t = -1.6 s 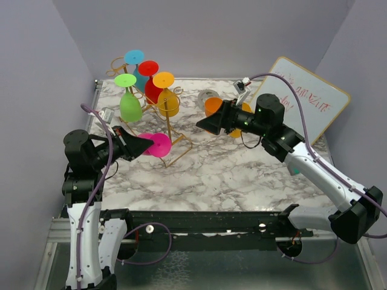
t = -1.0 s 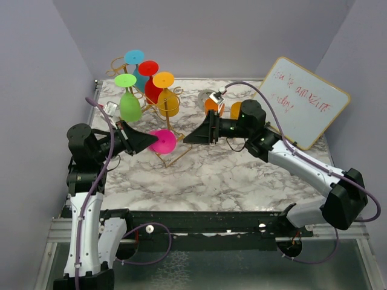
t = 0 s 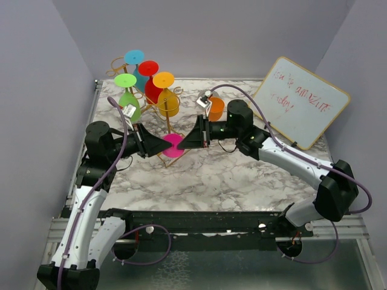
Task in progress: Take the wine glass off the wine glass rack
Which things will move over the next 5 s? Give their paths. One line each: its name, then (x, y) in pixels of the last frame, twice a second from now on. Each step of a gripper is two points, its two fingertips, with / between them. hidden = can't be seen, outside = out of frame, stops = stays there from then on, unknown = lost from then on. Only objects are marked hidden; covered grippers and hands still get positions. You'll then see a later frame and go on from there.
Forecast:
pink wine glass: (172, 145) (175, 142) (179, 141) (188, 146) (196, 149) (202, 152) (206, 153) (208, 154) (208, 152) (208, 144) (222, 133)
robot's left gripper: (170, 143)/(172, 143) (172, 147)/(172, 147) (178, 151)/(178, 151) (186, 163)/(186, 163) (186, 172)/(186, 172) (187, 178)/(187, 178) (188, 177)/(188, 177) (188, 179)/(188, 179) (188, 175)/(187, 178) (182, 154)/(186, 178) (171, 143)/(184, 157)
robot's right gripper: (178, 146)/(178, 146) (181, 145)/(181, 145) (183, 145)/(187, 141) (202, 121)/(210, 118) (220, 115)/(223, 115) (219, 125)/(217, 124) (211, 140)/(209, 140) (214, 142)/(213, 142) (214, 142)/(214, 142) (210, 138)/(210, 138) (220, 127)/(221, 127)

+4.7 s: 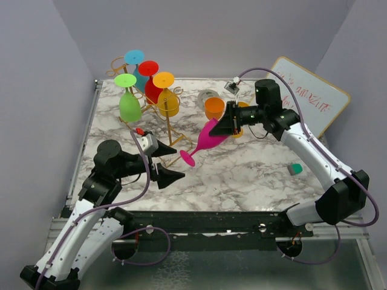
pink wine glass: (207, 140) (230, 130) (227, 134) (223, 134) (218, 130) (214, 128) stops
robot's left gripper: (178, 152)/(185, 173) (166, 150)/(181, 161) (147, 148)/(167, 151) (127, 147)/(150, 144) (116, 149)/(140, 145) (116, 149)/(141, 145) (119, 148)/(144, 145) (116, 146)/(141, 142) (92, 148)/(113, 136) (94, 112)/(109, 98) (106, 92)/(111, 81)
robot's right gripper: (210, 133)/(210, 133) (228, 125)/(229, 124) (219, 132)/(220, 132) (213, 132)/(214, 131) (209, 128)/(209, 128) (205, 125)/(207, 125) (204, 127)/(210, 125) (208, 116)/(219, 112) (216, 113)/(232, 109) (218, 115)/(235, 110) (218, 116)/(234, 112)

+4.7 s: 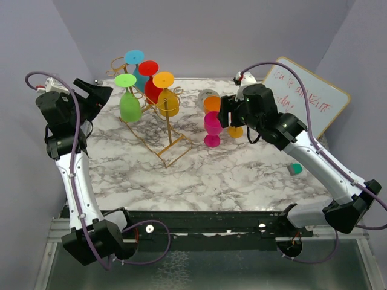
green wine glass: (128, 100) (128, 100) (128, 100) (129, 100) (129, 99) (130, 99) (129, 98) (123, 95) (123, 94) (123, 95) (120, 96)
robot's left gripper: (100, 100)/(110, 87) (106, 90)/(111, 79) (112, 89)/(118, 80) (116, 88)/(121, 82) (115, 85)/(119, 79) (116, 81)/(117, 78) (116, 80)/(117, 79) (116, 77)/(116, 77) (118, 76)/(118, 76) (117, 76)/(117, 76) (113, 77)/(113, 77)
robot's right gripper: (218, 115)/(235, 111) (218, 117)/(234, 113) (217, 119)/(233, 115) (217, 119)/(233, 116) (217, 120)/(233, 116) (217, 120)/(233, 116) (216, 120)/(232, 116) (215, 121)/(231, 117) stops

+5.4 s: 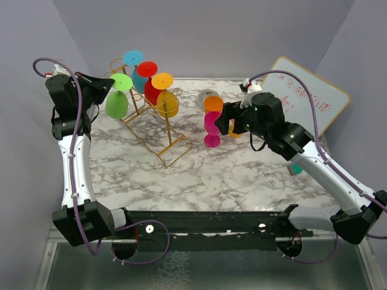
green wine glass: (118, 98) (117, 100) (115, 100) (116, 105) (135, 138) (148, 147) (157, 153) (171, 156) (183, 154) (182, 151) (182, 148)
robot's left gripper: (112, 79)/(112, 79) (109, 74)/(109, 74) (110, 81)/(110, 81) (114, 89)/(114, 89) (138, 132)/(138, 132) (150, 140)/(150, 140) (158, 152)/(158, 152) (168, 149)/(168, 149) (182, 145)/(182, 145) (178, 143)/(178, 143) (180, 150)/(183, 151)
robot's right gripper: (216, 121)/(234, 117) (216, 121)/(234, 117) (215, 121)/(233, 117) (212, 123)/(229, 117) (206, 130)/(221, 126) (205, 139)/(218, 138) (199, 149)/(206, 147) (192, 152)/(196, 151) (189, 152)/(191, 152) (190, 149)/(190, 149) (190, 146)/(190, 146)

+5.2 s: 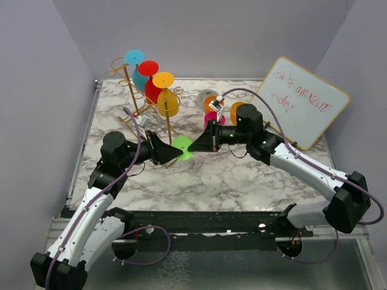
green wine glass: (182, 147) (182, 149) (182, 151) (182, 151) (187, 154) (192, 158) (195, 159) (198, 160) (199, 161) (201, 162) (210, 159)
robot's left gripper: (180, 150)/(183, 151) (181, 150)/(181, 150) (182, 161)/(182, 161) (180, 166)/(180, 166) (181, 180)/(181, 180) (181, 182)/(181, 182) (182, 183)/(182, 183) (182, 184)/(182, 184) (183, 180)/(182, 185) (180, 163)/(182, 184) (159, 139)/(176, 153)
robot's right gripper: (189, 148)/(189, 148) (189, 149)/(189, 148) (199, 142)/(209, 136) (204, 130)/(216, 127) (204, 136)/(210, 134) (203, 139)/(203, 138) (204, 143)/(202, 143) (205, 144)/(205, 144) (206, 146)/(206, 146) (204, 149)/(204, 149) (205, 154)/(205, 154)

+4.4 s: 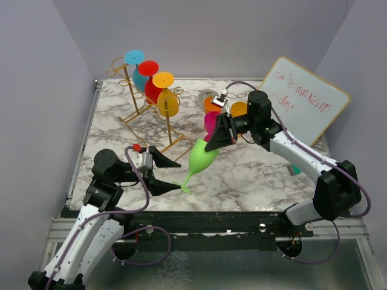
green wine glass: (200, 162) (208, 161) (216, 154) (234, 152) (242, 137) (240, 134) (240, 133) (238, 132) stops
robot's left gripper: (182, 166)/(182, 185) (166, 143)/(179, 160) (159, 140)/(176, 148) (158, 142)/(175, 149) (155, 141)/(173, 148) stops
robot's right gripper: (205, 149)/(205, 149) (205, 150)/(205, 150) (211, 148)/(211, 148) (228, 150)/(228, 150) (236, 132)/(237, 132) (233, 129)/(233, 129) (234, 127)/(234, 127) (231, 127)/(232, 127) (226, 126)/(232, 124) (220, 125)/(226, 123) (216, 115)/(223, 113)

